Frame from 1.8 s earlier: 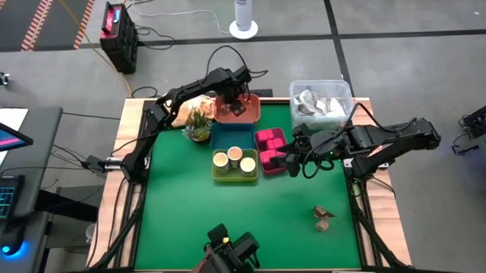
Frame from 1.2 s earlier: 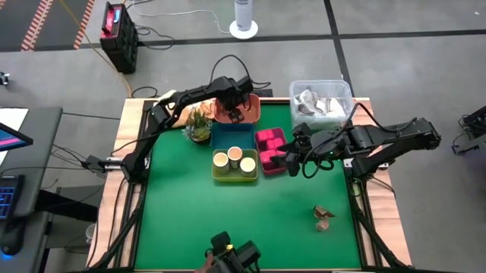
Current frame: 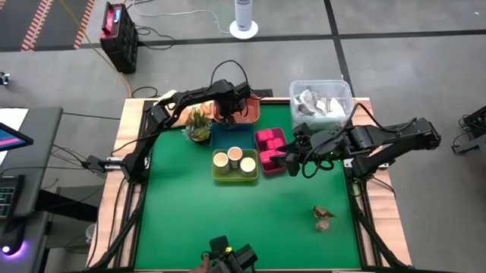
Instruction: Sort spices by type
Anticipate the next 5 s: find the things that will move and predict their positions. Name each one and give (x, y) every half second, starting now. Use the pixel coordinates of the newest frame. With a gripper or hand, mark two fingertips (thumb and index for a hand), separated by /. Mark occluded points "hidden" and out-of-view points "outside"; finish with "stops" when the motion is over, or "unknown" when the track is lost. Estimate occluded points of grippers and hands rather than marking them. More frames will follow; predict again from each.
small clear jar of pinkish spice: (227, 118) (231, 116) (242, 106) (246, 104) hidden hidden hidden hidden hidden hidden hidden
robot's left gripper: (224, 115)/(227, 123) (227, 111)/(229, 118) (247, 97)/(249, 103) (250, 100)/(251, 109) (247, 91)/(250, 101) (248, 89)/(251, 99) (249, 90)/(251, 100) (250, 91)/(252, 101) stops
robot's right gripper: (270, 158)/(277, 149) (271, 159)/(278, 149) (278, 142)/(287, 134) (268, 120)/(278, 115) (247, 104)/(258, 100) (244, 96)/(257, 91) (243, 95)/(253, 91) (246, 95)/(250, 93) (245, 101)/(253, 96) stops

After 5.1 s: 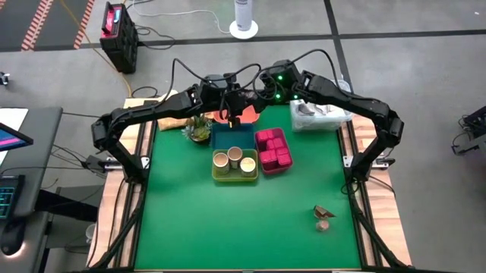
small clear jar of pinkish spice: hidden (249, 101) (248, 105) (241, 109) (235, 107) (235, 106) (237, 108) (239, 109) (240, 110) (240, 108) (244, 104)
robot's left gripper: (252, 93)/(253, 103) (249, 96)/(251, 109) (234, 95)/(238, 110) (215, 94)/(220, 106) (201, 105)/(206, 116) (196, 109)/(202, 120) (196, 109)/(202, 120) (196, 109)/(202, 120) (192, 114)/(199, 124) (195, 112)/(201, 123) (194, 109)/(200, 120)
robot's right gripper: (246, 100)/(252, 97) (246, 104)/(251, 100) (250, 110)/(255, 105) (241, 111)/(246, 107) (230, 105)/(235, 101) (234, 111)/(239, 107) (235, 111)/(240, 106) (237, 112)/(242, 108) (240, 114)/(245, 110) (240, 113)/(245, 109) (242, 108)/(248, 105)

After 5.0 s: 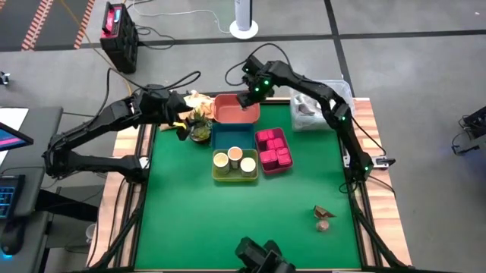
small clear jar of pinkish spice: (244, 104) (244, 110) hidden hidden hidden (251, 115) stops
hand on the right: outside outside (267, 271)/(270, 259) (270, 270)/(274, 255) (273, 270)/(277, 252) (276, 271)/(281, 255) outside outside outside outside outside
robot's left gripper: (194, 109)/(200, 120) (195, 108)/(200, 120) (193, 110)/(199, 122) (193, 110)/(199, 121) (194, 110)/(199, 121) (198, 116)/(202, 128) (222, 126)/(225, 138) (241, 124)/(245, 135) (249, 126)/(255, 136) (257, 121)/(262, 132) (259, 127)/(262, 141)
robot's right gripper: (242, 108)/(248, 105) (241, 109)/(246, 103) (245, 120)/(248, 113) (250, 119)/(252, 111) (250, 119)/(253, 110) (252, 111)/(257, 101) (254, 129)/(258, 116) (287, 179)/(291, 166) (318, 212)/(323, 199) (331, 226)/(335, 213) (338, 226)/(344, 213)

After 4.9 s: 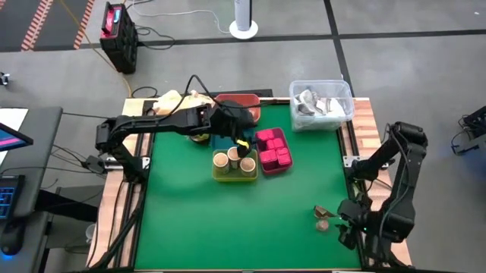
brown spice packet: (323, 212) (323, 212) (319, 211) (312, 204) (286, 174) (262, 147) (253, 142) (249, 138) (245, 133) (241, 130) (237, 137)
robot's left gripper: (259, 127)/(262, 140) (258, 129)/(260, 143) (257, 133)/(258, 146) (258, 136)/(258, 149) (262, 139)/(260, 153) (264, 132)/(263, 146) (257, 124)/(256, 138) (256, 125)/(256, 135) (253, 121)/(253, 124) (244, 123)/(244, 124) (240, 132)/(240, 132)
robot's right gripper: (336, 225)/(342, 212) (337, 224)/(344, 213) (330, 217)/(331, 215) (327, 205)/(327, 205) (296, 173)/(296, 173) (268, 143)/(268, 143) (262, 136)/(262, 136) (261, 131)/(261, 131) (258, 127)/(258, 127) (253, 123)/(257, 115) (269, 139)/(277, 127)

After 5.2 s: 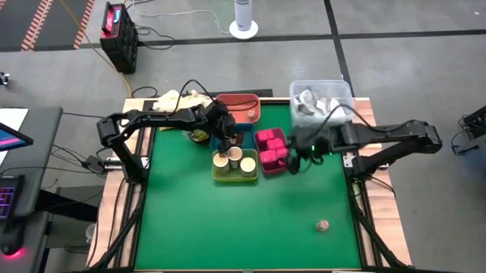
small clear jar of pinkish spice: (323, 225) (323, 225) (323, 225) (323, 225) hidden hidden (288, 169) (264, 128) (254, 121) (259, 124) (258, 116)
robot's left gripper: (236, 136)/(236, 136) (233, 134)/(235, 141) (238, 119)/(240, 130) (240, 116)/(243, 127) (240, 117)/(243, 128) (241, 119)/(244, 129) (247, 121)/(248, 132) (248, 114)/(251, 128) (248, 114)/(251, 128) (247, 115)/(248, 128) (249, 108)/(251, 123)
robot's right gripper: (276, 156)/(283, 145) (291, 183)/(298, 171) (308, 215)/(313, 201) (324, 235)/(327, 219) (323, 237)/(324, 222) (315, 222)/(316, 212) (287, 186)/(289, 176) (262, 131)/(267, 126) (251, 123)/(258, 119) (256, 129)/(260, 122) (251, 121)/(255, 116)

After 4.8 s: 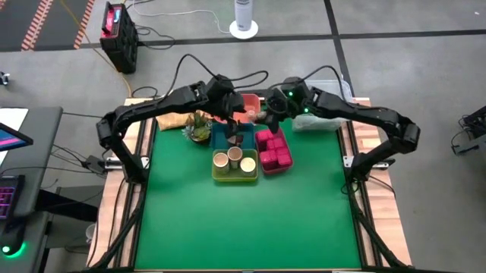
small clear jar of pinkish spice: (260, 116) (255, 115) (253, 114) (253, 114) (252, 110) (253, 116) (255, 119) (257, 115) (255, 112) (249, 110) (247, 109)
robot's left gripper: (246, 112)/(248, 126) (252, 109)/(253, 125) (253, 109)/(252, 125) (253, 111)/(253, 121) (251, 107)/(252, 117) (250, 117)/(250, 125) (256, 119)/(255, 126) (257, 113)/(256, 120) (258, 113)/(257, 121) (258, 115)/(257, 122) (256, 111)/(255, 118)
robot's right gripper: (255, 122)/(258, 116) (250, 119)/(253, 114) (248, 117)/(251, 113) (248, 119)/(251, 114) (254, 110)/(258, 104) (267, 129)/(271, 119) (263, 121)/(267, 112) (268, 126)/(272, 116) (260, 115)/(265, 106) (252, 107)/(257, 97) (261, 111)/(266, 101)

